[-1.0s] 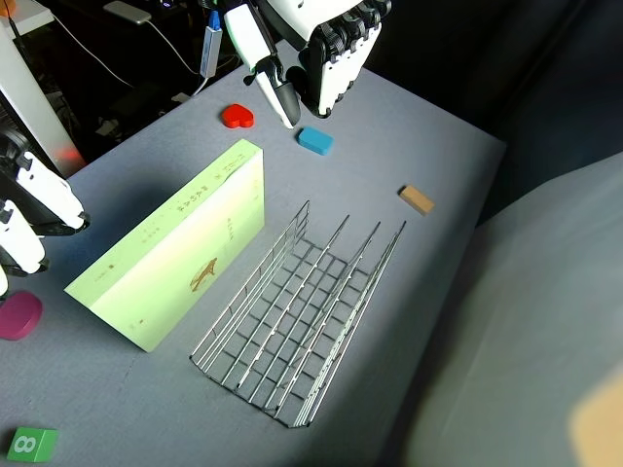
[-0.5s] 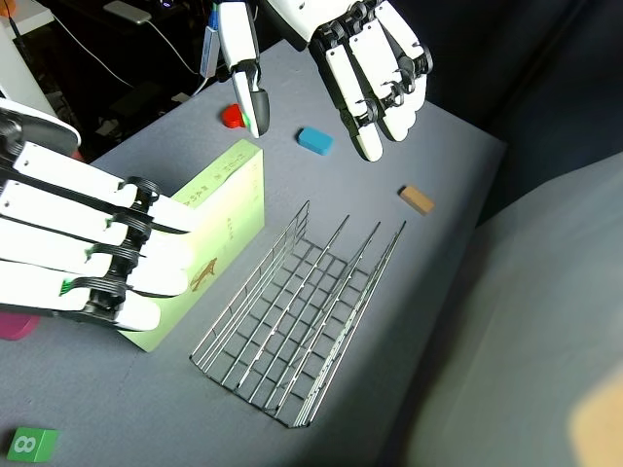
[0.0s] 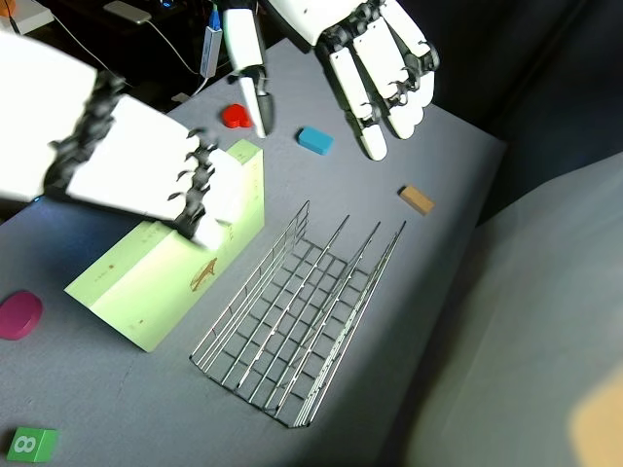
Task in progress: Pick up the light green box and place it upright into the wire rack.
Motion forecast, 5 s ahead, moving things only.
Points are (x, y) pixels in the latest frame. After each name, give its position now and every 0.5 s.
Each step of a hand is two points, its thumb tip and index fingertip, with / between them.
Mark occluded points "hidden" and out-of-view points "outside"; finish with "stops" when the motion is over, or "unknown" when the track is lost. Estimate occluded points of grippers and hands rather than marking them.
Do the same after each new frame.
light green box: (179, 244) (179, 244) (179, 244) (179, 244) (179, 244) (157, 246) (158, 218) (191, 217) (233, 223) (255, 232) (265, 243)
left five-fingered robot hand: (136, 180)/(239, 175) (153, 178)/(259, 183) (170, 176)/(278, 191) (167, 187)/(272, 205) (175, 195)/(248, 210) (167, 197)/(224, 209) (158, 146)/(242, 171) (184, 142)/(281, 162) (219, 148)/(325, 159) (243, 161)/(344, 169) (260, 177)/(346, 186)
right five-fingered robot hand: (264, 134)/(379, 158) (293, 125)/(401, 144) (321, 116)/(423, 131) (334, 108)/(434, 119) (328, 108)/(424, 122) (332, 108)/(424, 121) (336, 105)/(427, 116) (336, 104)/(427, 115) (336, 104)/(427, 115) (334, 105)/(425, 116) (330, 106)/(420, 117)

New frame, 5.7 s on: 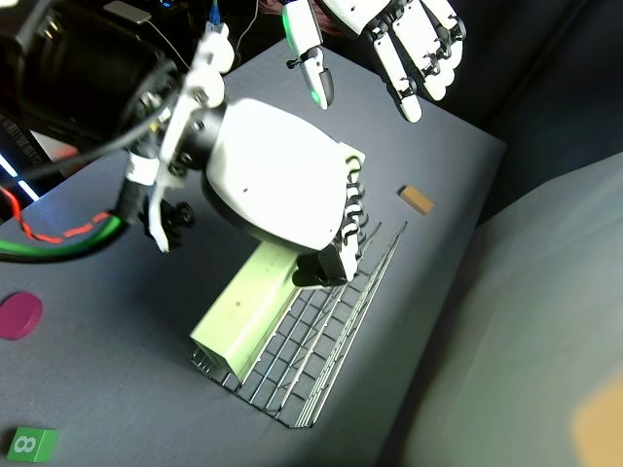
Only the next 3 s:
light green box: (279, 259) (281, 267) (282, 272) stops
left five-fingered robot hand: (282, 199)/(349, 209) (285, 212)/(345, 220) (283, 219)/(348, 233) (273, 220)/(361, 249) (243, 199)/(368, 227) (158, 236)/(280, 256) (107, 258)/(228, 273)
right five-fingered robot hand: (325, 107)/(414, 120) (322, 108)/(411, 121) (320, 108)/(410, 122) (319, 108)/(409, 122) (312, 105)/(406, 120) (286, 112)/(385, 132) (271, 117)/(373, 139)

